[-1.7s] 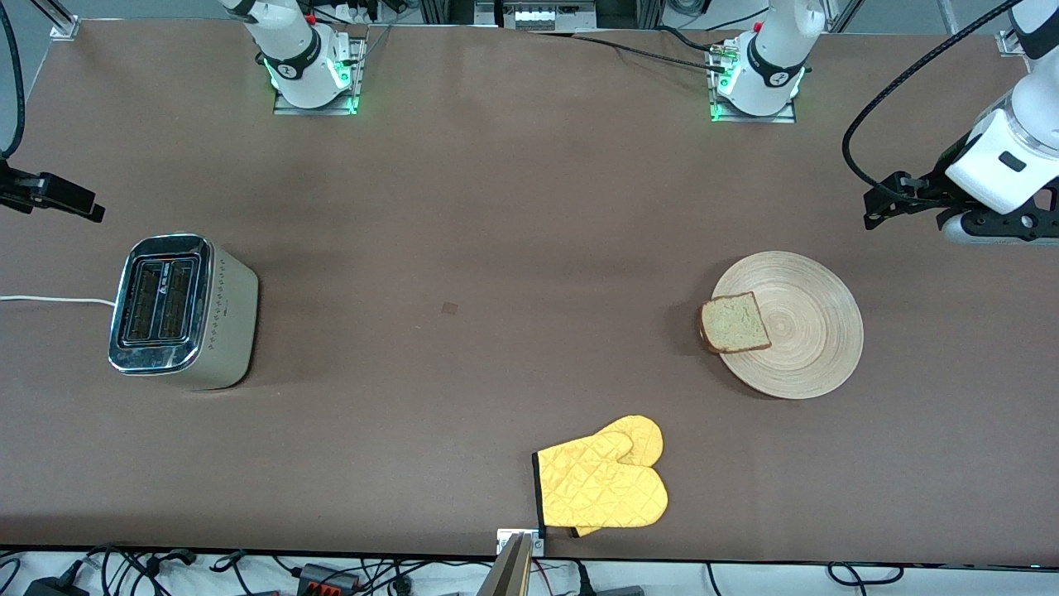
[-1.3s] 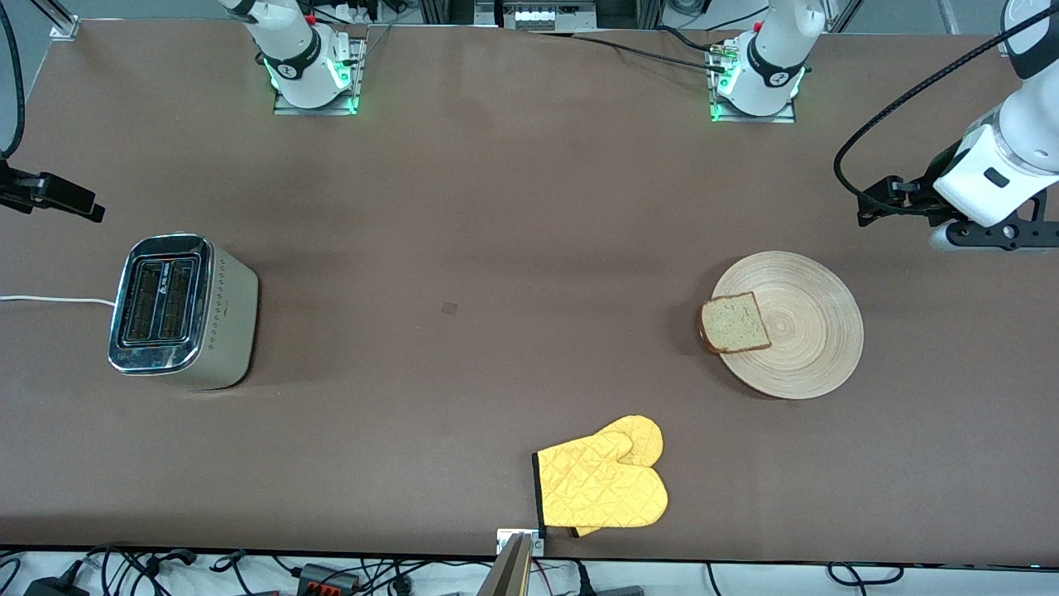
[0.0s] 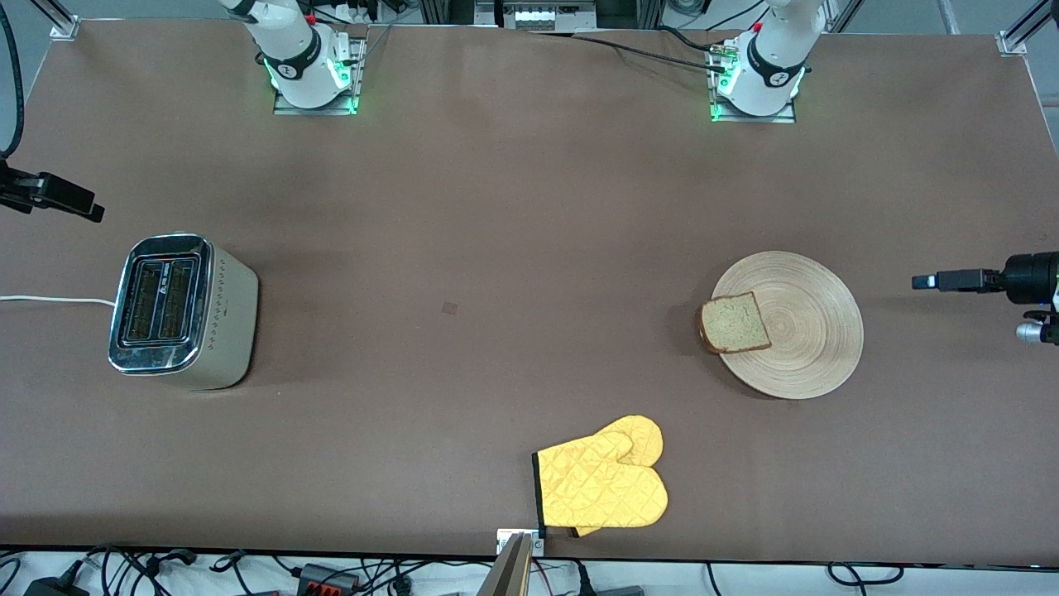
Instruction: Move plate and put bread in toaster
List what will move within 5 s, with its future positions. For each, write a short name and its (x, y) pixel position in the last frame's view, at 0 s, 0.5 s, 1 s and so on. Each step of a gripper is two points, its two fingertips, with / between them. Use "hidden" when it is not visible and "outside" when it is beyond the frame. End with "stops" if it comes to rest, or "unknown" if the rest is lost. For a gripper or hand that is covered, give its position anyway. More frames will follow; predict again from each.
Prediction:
round wooden plate: (786, 324) (786, 324) (786, 324) (786, 324) (774, 323) (710, 323) (592, 324) (507, 311) (485, 307) stops
slice of bread: (735, 323) (735, 323) (735, 323) (732, 325) (718, 326) (654, 313) (536, 311) (453, 301) (434, 300) stops
robot's left gripper: (913, 282)/(939, 285) (872, 315)/(881, 324) (840, 323)/(843, 329) (830, 321)/(831, 322) (821, 318)/(821, 319) (769, 326)/(768, 328) (638, 326)/(638, 328) (546, 307)/(547, 308) (530, 304)/(536, 308) (582, 308)/(594, 322) (674, 303)/(684, 325)

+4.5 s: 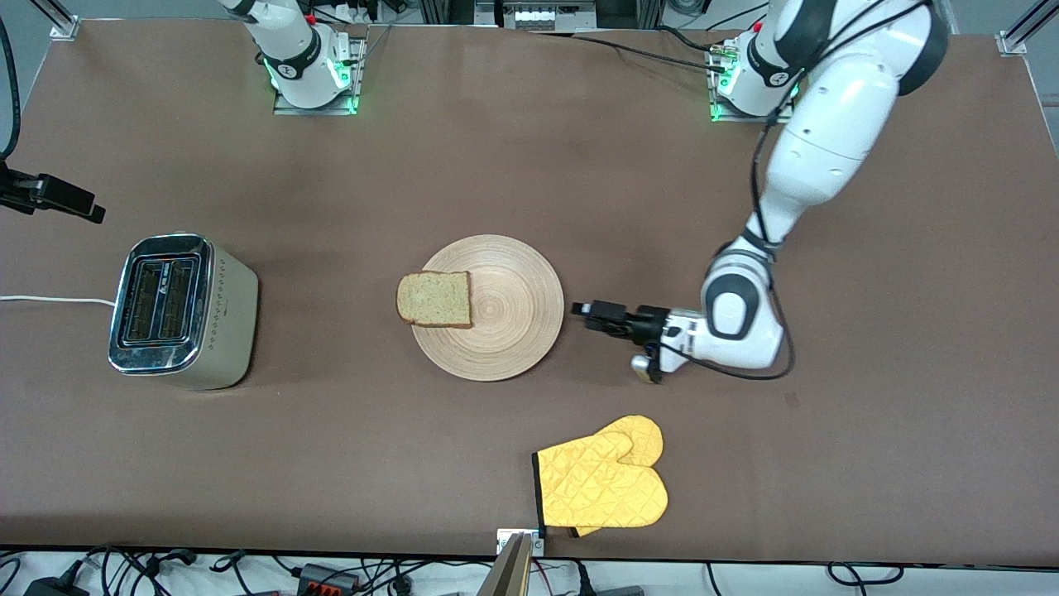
robot's left gripper: (571, 308)/(583, 321) (667, 303)/(676, 323) (733, 308)/(757, 335) (781, 318)/(823, 342) (811, 261)/(870, 286) (893, 235)/(968, 239) (885, 208)/(953, 210) stops
robot's right gripper: (36, 208)/(99, 216) (38, 208)/(100, 216) (37, 208)/(98, 216) (37, 208)/(98, 216) (37, 208)/(98, 216) (44, 209)/(103, 217) (120, 233)/(174, 233) (190, 278)/(233, 282) (245, 309)/(285, 316) (293, 336)/(334, 340) (299, 345)/(333, 355)

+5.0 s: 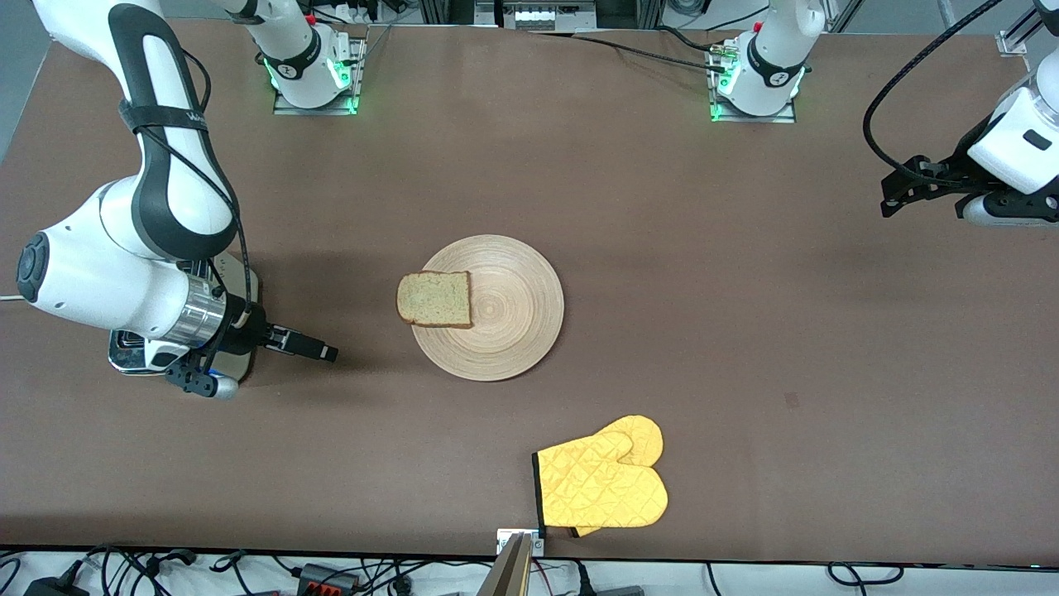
robot's right gripper: (299, 345)/(333, 355) (318, 360)/(355, 366) (333, 343)/(371, 341) (334, 340)/(373, 335) (354, 324)/(392, 317) (362, 327)/(399, 322) (359, 332)/(395, 328) (363, 328)/(399, 325) (357, 314)/(390, 314) (380, 311)/(411, 311) (395, 307)/(423, 307)

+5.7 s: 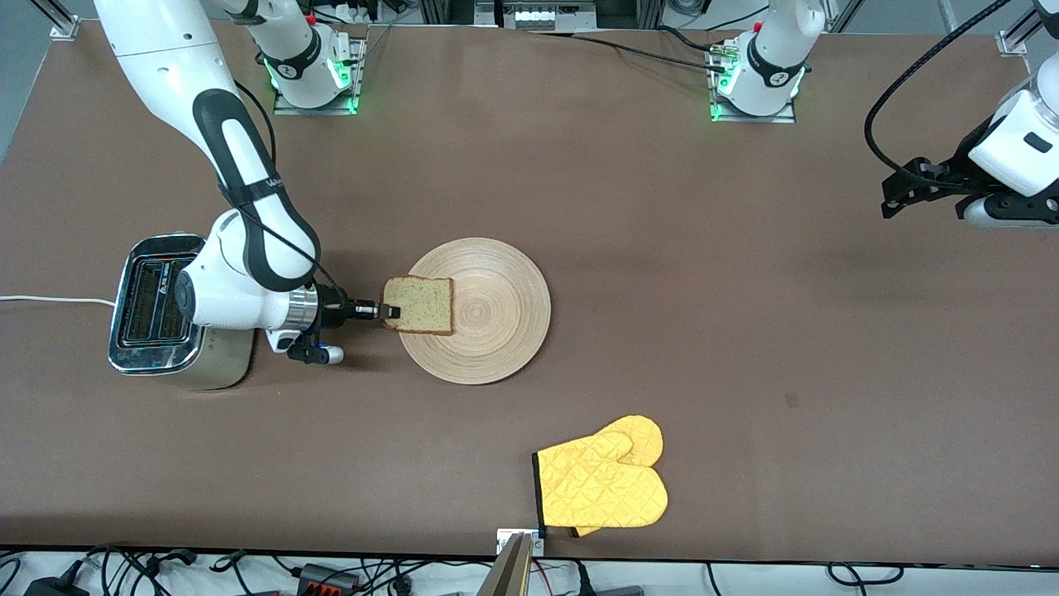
slice of bread: (419, 305) (407, 302) (287, 276) (203, 272) (128, 269) (136, 278) (145, 277) (149, 293) (157, 302) (167, 300) (170, 299)
robot's right gripper: (394, 311)/(398, 311) (384, 307)/(387, 307) (245, 277)/(250, 279) (104, 245)/(112, 245) (106, 284)/(113, 284) (127, 285)/(134, 284) (119, 284)/(126, 284) (127, 306)/(134, 306) (141, 320)/(148, 319) (126, 317)/(173, 317) (46, 262)/(111, 264)

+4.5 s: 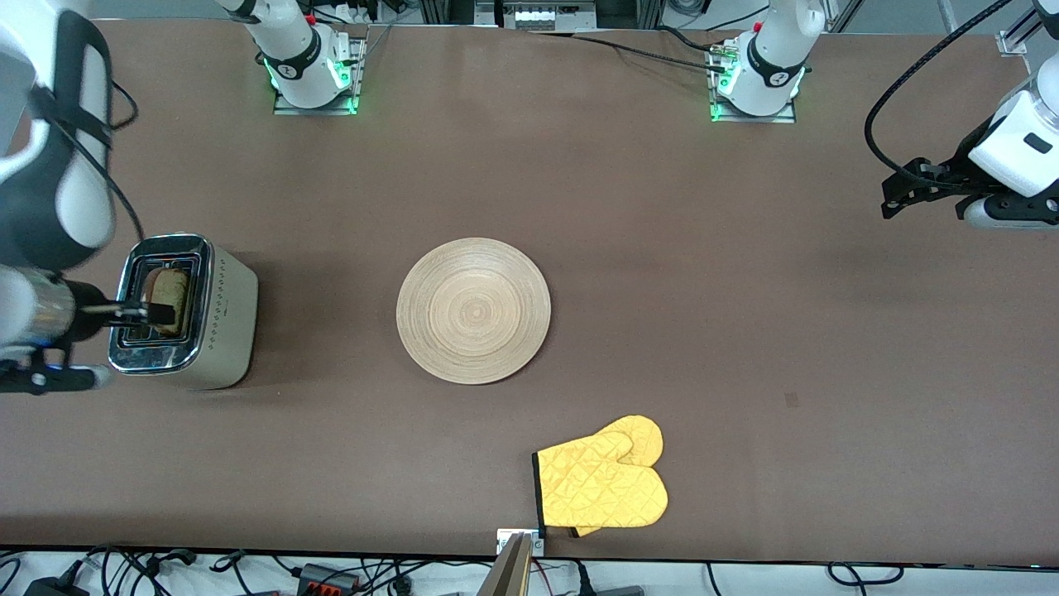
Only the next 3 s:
robot's right gripper: (121, 316)/(170, 316) (44, 258)/(110, 261) (25, 236)/(88, 243) (6, 227)/(65, 237) (28, 206)/(89, 213) (28, 223)/(94, 229) unknown

